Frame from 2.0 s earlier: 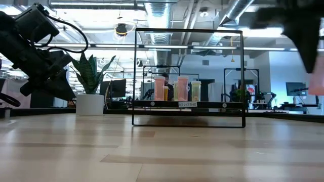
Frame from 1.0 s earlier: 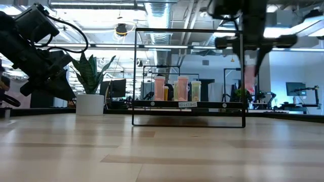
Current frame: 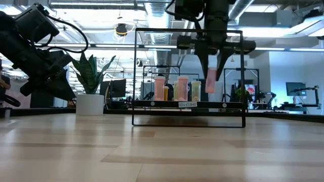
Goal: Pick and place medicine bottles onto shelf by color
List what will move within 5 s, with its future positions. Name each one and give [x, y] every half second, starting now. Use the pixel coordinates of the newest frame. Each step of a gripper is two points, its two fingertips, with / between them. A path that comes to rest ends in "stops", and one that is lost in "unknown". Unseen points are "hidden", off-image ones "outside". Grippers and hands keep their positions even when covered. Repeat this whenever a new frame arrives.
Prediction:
pink medicine bottle: [211, 80] [210, 83] [209, 85] [208, 88] [206, 90] stops
robot's right gripper: [207, 80]/[217, 81] [204, 82]/[215, 83] [202, 84]/[216, 86] [201, 91]/[215, 92] [200, 91]/[212, 92] [197, 90]/[215, 93] [197, 73]/[217, 76] [217, 41]/[233, 50] [237, 34]/[246, 49] [243, 38]/[247, 54] [247, 51]/[251, 68]

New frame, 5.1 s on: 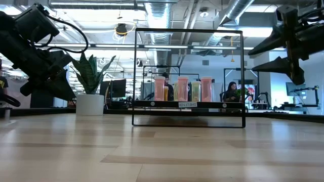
robot's left gripper: [70, 99]/[74, 97] [70, 99]/[74, 97] [71, 97]/[74, 96] [72, 95]/[76, 94] [85, 74]/[88, 70] [90, 73]/[96, 68] [60, 74]/[72, 70] outside/[16, 60] outside outside outside

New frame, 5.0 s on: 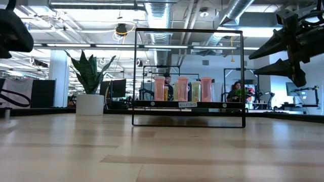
orange medicine bottle with white cap: hidden hidden hidden [21, 84] [95, 88] [131, 86] [137, 102] [138, 106] stops
robot's left gripper: outside outside outside outside/[4, 88] [77, 89]/[109, 87] [121, 87]/[154, 82] [122, 98]/[157, 94] [120, 104]/[157, 100] [126, 95]/[171, 86] [105, 25]/[132, 12] [64, 12]/outside

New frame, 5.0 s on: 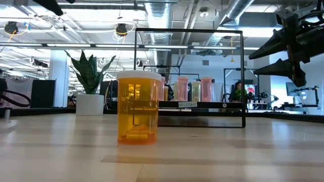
robot's left gripper: [64, 12]/outside [86, 37]/[93, 29] [103, 60]/[108, 56] [105, 75]/[108, 71] [101, 79]/[105, 76] [98, 87]/[100, 85] [81, 110]/[84, 109] [79, 111]/[82, 111] stops
robot's right gripper: [249, 57]/[253, 72] [249, 57]/[253, 72] [249, 57]/[253, 72] [249, 57]/[253, 72] [249, 57]/[253, 72] [249, 57]/[253, 72] [249, 57]/[253, 72] [249, 57]/[253, 72] [248, 54]/[252, 70] [243, 38]/[247, 54] [237, 33]/[248, 47]

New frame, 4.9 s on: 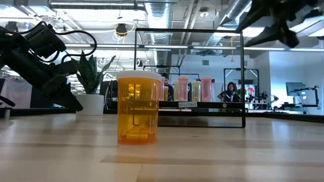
robot's right gripper: [235, 31]/[244, 46] [266, 33]/[293, 39] [278, 21]/outside [204, 22]/[243, 29] [161, 50]/[200, 60] [153, 43]/[193, 60] [135, 39]/[190, 65] [115, 64]/[184, 89] [111, 64]/[178, 88] [105, 89]/[176, 109] [107, 91]/[175, 109]

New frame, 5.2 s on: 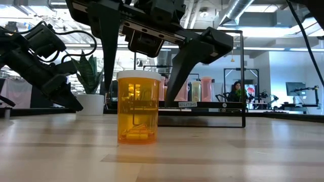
orange medicine bottle with white cap: [138, 107] [140, 107] [148, 105] [173, 90] [216, 65] [272, 62] [321, 60] [288, 72] [255, 84] [226, 86] [212, 89]
robot's right gripper: [112, 92]/[173, 108] [117, 94]/[172, 107] [122, 95]/[169, 106] [155, 83]/[196, 89] [194, 69]/[228, 71] [261, 73]/[300, 74] outside [279, 72]/[303, 69] [237, 80]/[253, 81] [218, 85]/[232, 85] [204, 88]/[217, 88]

